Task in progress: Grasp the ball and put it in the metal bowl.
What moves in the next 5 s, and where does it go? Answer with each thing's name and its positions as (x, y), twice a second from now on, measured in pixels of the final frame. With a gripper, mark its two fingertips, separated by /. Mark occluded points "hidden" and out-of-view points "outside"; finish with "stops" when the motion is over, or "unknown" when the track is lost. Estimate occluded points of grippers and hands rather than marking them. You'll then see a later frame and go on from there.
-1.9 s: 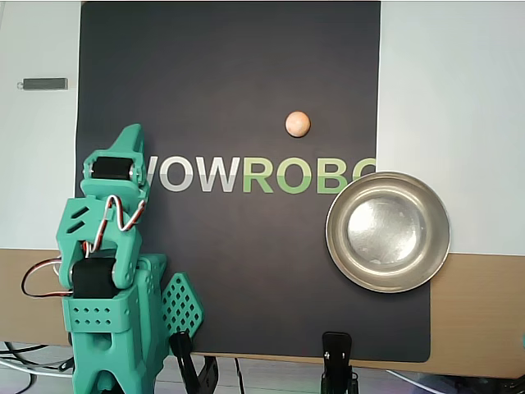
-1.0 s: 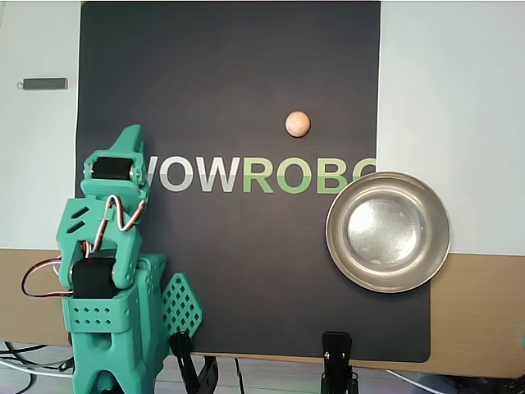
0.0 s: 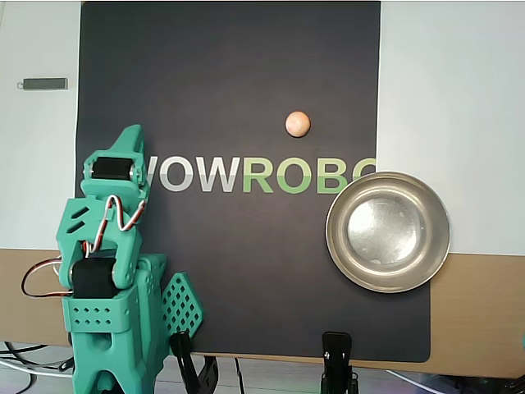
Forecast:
teal robot gripper: (135, 126)/(138, 131) (135, 126)/(138, 131) (135, 126)/(138, 131) (136, 128)/(139, 134) (136, 130)/(139, 135) (136, 122)/(139, 128) (149, 90)/(153, 97) (154, 77)/(157, 84) (163, 91)/(165, 97) (181, 103)/(179, 109) (200, 100)/(197, 107)

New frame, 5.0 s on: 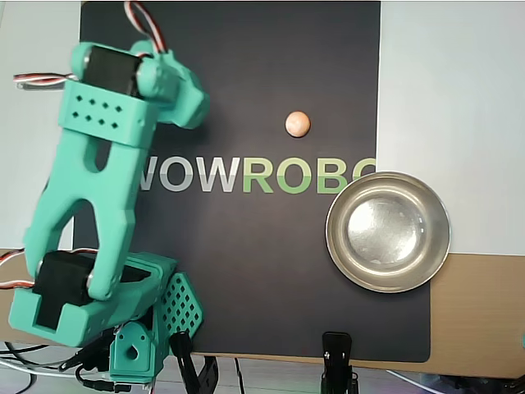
teal robot gripper: (200, 100)/(197, 107) (237, 94)/(234, 100) (262, 100)/(259, 107) (285, 121)/(281, 127) (293, 121)/(289, 127) (300, 121)/(297, 127) (304, 121)/(300, 127) (305, 116)/(299, 127) (312, 105)/(298, 130) stops

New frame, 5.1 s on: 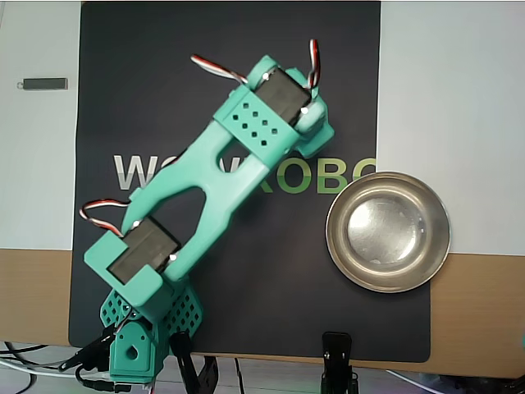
teal robot gripper: (311, 102)/(298, 130) (311, 101)/(298, 130) (308, 104)/(295, 132) (306, 106)/(292, 134) (310, 105)/(296, 132) (311, 103)/(297, 131) (308, 106)/(294, 134) (307, 107)/(293, 135) (305, 110)/(293, 135) (303, 113)/(293, 135) (303, 114)/(293, 135)

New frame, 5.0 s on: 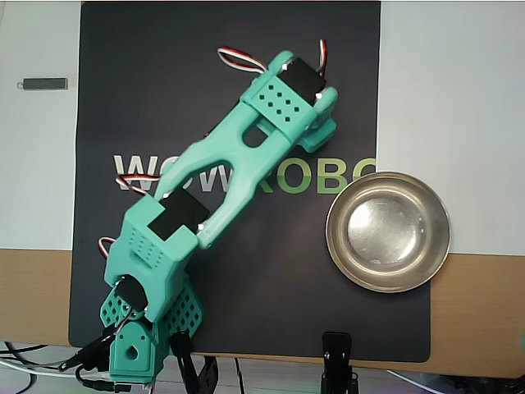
teal robot gripper: (303, 114)/(293, 135) (306, 108)/(295, 129) (307, 107)/(295, 129) (304, 110)/(292, 133) (316, 127)/(301, 150) (348, 167)/(328, 186) (365, 182)/(344, 200) (383, 197)/(360, 213) (395, 211)/(371, 225) (399, 223)/(374, 234) (409, 223)/(384, 235)

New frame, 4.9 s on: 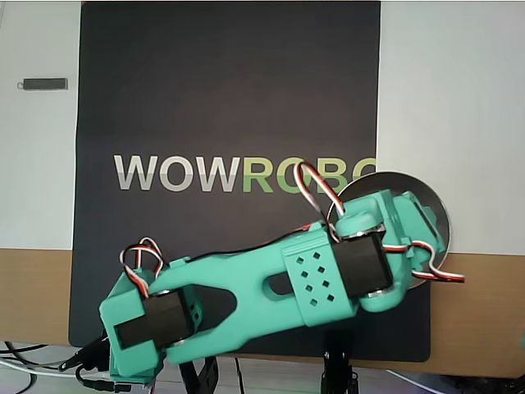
teal robot gripper: (411, 223)/(386, 235) (403, 223)/(379, 235) (399, 222)/(377, 233) (399, 221)/(377, 232) (400, 220)/(377, 231) (408, 216)/(377, 231) (408, 216)/(377, 231) (404, 218)/(377, 231) (394, 208)/(373, 220) (364, 173)/(352, 183) (304, 132)/(296, 140)

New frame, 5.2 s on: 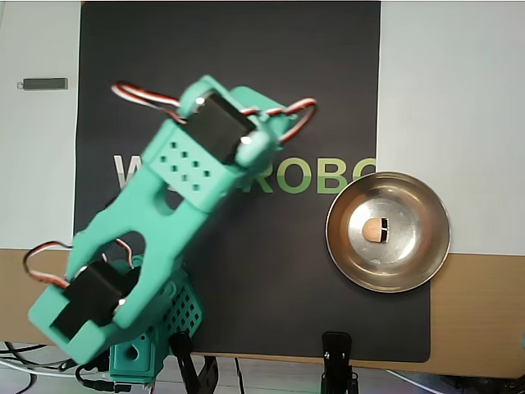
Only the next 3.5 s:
teal robot gripper: (274, 117)/(267, 126) (185, 113)/(183, 121) (146, 117)/(147, 124) (139, 119)/(143, 126) (137, 126)/(141, 132) (144, 128)/(147, 134) stops

